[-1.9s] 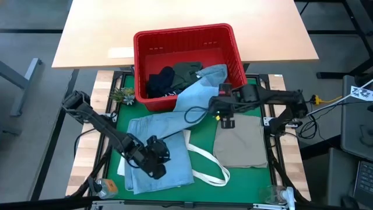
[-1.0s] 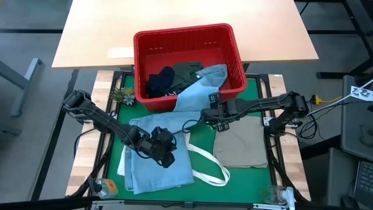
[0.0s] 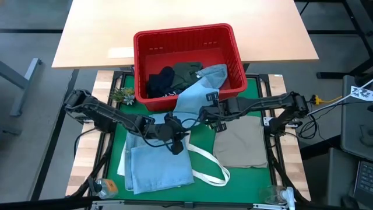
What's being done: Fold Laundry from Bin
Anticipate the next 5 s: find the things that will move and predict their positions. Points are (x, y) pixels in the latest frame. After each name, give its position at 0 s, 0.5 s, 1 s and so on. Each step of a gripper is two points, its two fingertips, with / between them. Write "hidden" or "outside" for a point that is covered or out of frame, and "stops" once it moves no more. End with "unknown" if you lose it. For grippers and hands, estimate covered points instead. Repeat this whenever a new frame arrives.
light blue jeans: (170, 135) (170, 135) (170, 135) (170, 135) (170, 135) (170, 135) (170, 136) (170, 137) (169, 137) (170, 140) (173, 145)
robot's left gripper: (188, 131)/(189, 134) (193, 117)/(195, 124) (198, 114)/(201, 121) (198, 112)/(201, 118) (198, 115)/(198, 115) (196, 120)/(196, 120) (193, 126)/(193, 126) (190, 128)/(190, 128) (186, 131)/(186, 131) (185, 134)/(185, 134) (186, 129)/(186, 129)
robot's right gripper: (210, 111)/(210, 110) (205, 114)/(205, 114) (200, 113)/(200, 113) (198, 111)/(198, 111) (198, 108)/(198, 108) (201, 108)/(200, 101) (210, 105)/(209, 96) (212, 100)/(212, 91) (212, 98)/(212, 92) (213, 95)/(213, 95) (220, 107)/(220, 107)

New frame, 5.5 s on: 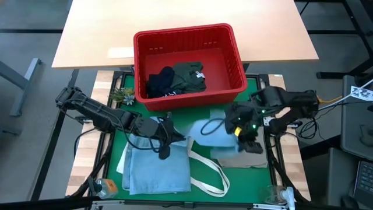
robot's left gripper: (186, 139)/(186, 139) (185, 131)/(185, 131) (188, 125)/(188, 125) (189, 118)/(189, 118) (189, 116)/(189, 117) stops
robot's right gripper: (239, 151)/(239, 151) (227, 128)/(227, 128) (234, 119)/(234, 119) (238, 112)/(239, 111) (237, 112)/(239, 105) (237, 114)/(241, 108) (248, 136)/(253, 131) (252, 161)/(255, 155) (251, 163)/(254, 156) (247, 164)/(248, 159) (251, 153)/(251, 153)

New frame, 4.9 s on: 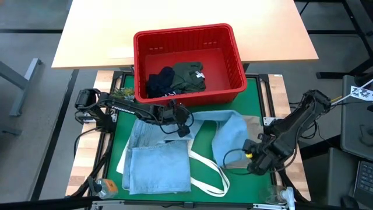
light blue jeans: (179, 147) (180, 144) (180, 143) (181, 142) (181, 142) (181, 142) (181, 143) (184, 143) (188, 142) (189, 143) (191, 144)
robot's left gripper: (189, 116)/(189, 116) (193, 112)/(195, 117) (200, 120)/(201, 125) (207, 133)/(208, 139) (221, 145)/(221, 150) (221, 143)/(221, 147) (224, 143)/(224, 144) (240, 145)/(240, 145) (244, 142)/(244, 142) (253, 151)/(253, 152) (255, 152)/(255, 157)
robot's right gripper: (250, 156)/(250, 156) (249, 131)/(249, 131) (247, 116)/(247, 116) (246, 113)/(246, 113) (245, 114)/(245, 114) (245, 114)/(245, 114) (246, 118)/(246, 118) (252, 116)/(252, 116) (265, 107)/(265, 107) (270, 111)/(270, 111) (268, 122)/(268, 122)

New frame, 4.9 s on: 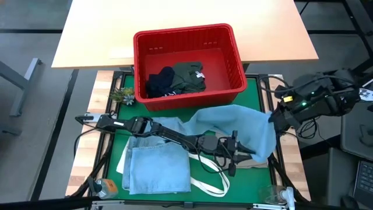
red plastic bin: (189, 67) (189, 67) (189, 67) (189, 67) (189, 67) (189, 67) (188, 65) (187, 61) (186, 56) stops
dark navy garment: (161, 83) (161, 83) (161, 83) (161, 83) (161, 83) (161, 83) (160, 79) (159, 71) (160, 64) stops
dark green garment: (188, 78) (188, 78) (188, 78) (188, 78) (188, 78) (188, 78) (188, 76) (187, 71) (187, 66) stops
robot's left gripper: (255, 154)/(255, 158) (244, 140)/(244, 144) (217, 133)/(216, 137) (182, 134)/(182, 137) (164, 134)/(164, 137) (151, 129)/(152, 131) (163, 115)/(164, 118) (178, 100)/(179, 102) (182, 85)/(183, 87) (183, 97)/(184, 99) (171, 122)/(172, 124)
robot's right gripper: (267, 121)/(267, 121) (272, 121)/(272, 121) (273, 121)/(273, 120) (275, 123)/(275, 123) (275, 123)/(275, 123) (274, 122)/(274, 122) (273, 120)/(273, 120) stops

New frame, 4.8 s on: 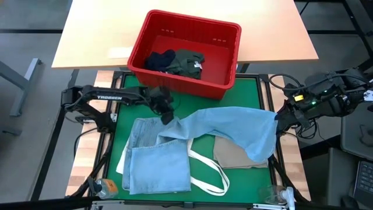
light blue jeans: (192, 144) (192, 144) (194, 134) (195, 135) (192, 133) (188, 134) (187, 134) (184, 138) stops
white tote bag: (166, 160) (166, 160) (167, 149) (165, 149) (165, 149) (165, 149) (165, 150) (162, 156) stops
robot's left gripper: (172, 113)/(173, 115) (169, 126)/(170, 128) (163, 114)/(164, 116) (161, 111)/(162, 113) (166, 126)/(167, 129) (162, 147)/(162, 149) (162, 149)/(162, 152) (157, 157)/(157, 160) (160, 158)/(160, 161) (166, 147)/(166, 149) (167, 145)/(167, 148)
robot's right gripper: (272, 119)/(272, 119) (272, 119)/(272, 119) (273, 121)/(273, 121) (279, 124)/(279, 124) (272, 115)/(272, 115) (263, 123)/(263, 123) (262, 126)/(262, 125) (262, 129)/(263, 125) (264, 125)/(265, 120) (245, 117)/(246, 112) (222, 136)/(223, 131)

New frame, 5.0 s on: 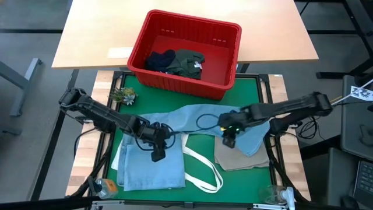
robot's left gripper: (167, 145)/(167, 148) (167, 146)/(167, 148) (167, 146)/(167, 148) (165, 146)/(166, 148) (158, 139)/(159, 142) (160, 123)/(161, 125) (154, 121)/(155, 123) (149, 118)/(151, 119) (148, 118)/(149, 119) (158, 120)/(159, 122) (159, 138)/(160, 140)
robot's right gripper: (222, 136)/(223, 131) (213, 137)/(215, 132) (214, 137)/(215, 133) (219, 135)/(219, 135) (230, 144)/(230, 144) (229, 145)/(229, 144) (229, 145)/(229, 144) (232, 142)/(232, 142) (237, 140)/(237, 140) stops

